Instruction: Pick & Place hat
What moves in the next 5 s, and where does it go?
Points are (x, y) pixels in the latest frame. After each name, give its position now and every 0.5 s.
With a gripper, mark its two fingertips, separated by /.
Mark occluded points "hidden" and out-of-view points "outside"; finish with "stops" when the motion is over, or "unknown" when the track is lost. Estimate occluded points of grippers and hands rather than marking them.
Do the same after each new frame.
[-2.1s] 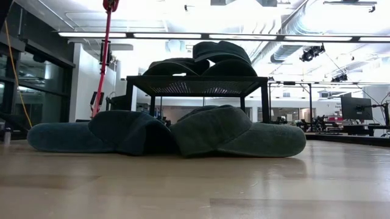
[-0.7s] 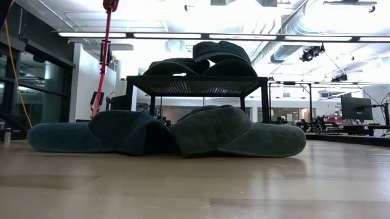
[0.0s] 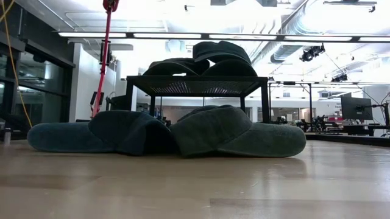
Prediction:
dark olive cap: hidden hidden hidden hidden hidden (386, 43) (379, 32) (369, 18) (360, 5) (317, 6) (296, 5)

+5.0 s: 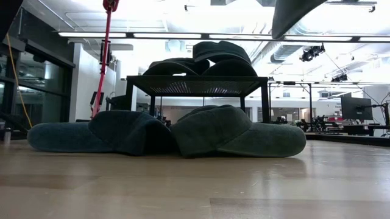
dark olive cap: (296, 5) (308, 6) (307, 6) (307, 6) (306, 6) (297, 6) (299, 6) (294, 7) (275, 4) (219, 2) (177, 2)

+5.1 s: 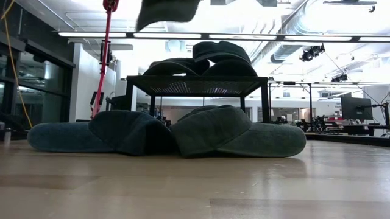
dark olive cap: (169, 2) (165, 17) (168, 26) (174, 29) (175, 35) (175, 43) (174, 49) stops
left gripper: outside outside outside (169, 2)/(172, 2) (169, 9)/(172, 9) (169, 20)/(172, 20) (170, 35)/(174, 35) (175, 39)/(180, 38) (177, 40)/(185, 37) stops

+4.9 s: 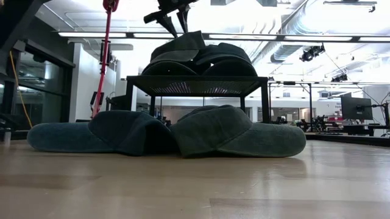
blue cap: (108, 134) (108, 134) (108, 134) (108, 134) (108, 134) (108, 134) (116, 132) (128, 131) (142, 133) (151, 134) hidden
faded green cap: (235, 134) (235, 134) (235, 134) (235, 134) (235, 134) (235, 134) (237, 134) (246, 134) (263, 135) (280, 135) (296, 134)
left gripper: (178, 40)/(186, 36) outside outside outside (86, 35)/(106, 27) (37, 99)/(62, 93) (40, 124)/(64, 117) (54, 134)/(76, 124) (70, 125)/(85, 117) (78, 121)/(87, 116) outside

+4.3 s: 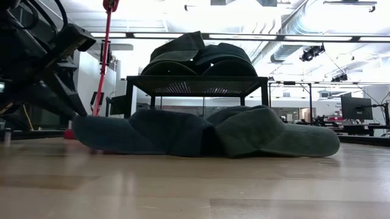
faded green cap: (273, 135) (290, 134) (307, 133) (320, 132) stops

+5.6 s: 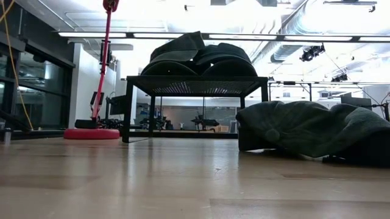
blue cap: hidden hidden (235, 1) (228, 14) (226, 26) (225, 32) (221, 38) (220, 42) stops
right gripper: outside outside outside outside (230, 9)/(233, 10) (226, 16)/(228, 17) (219, 27)/(222, 29) (219, 38)/(222, 40) (219, 37)/(225, 42) (224, 27)/(229, 34) (241, 2)/(243, 12)

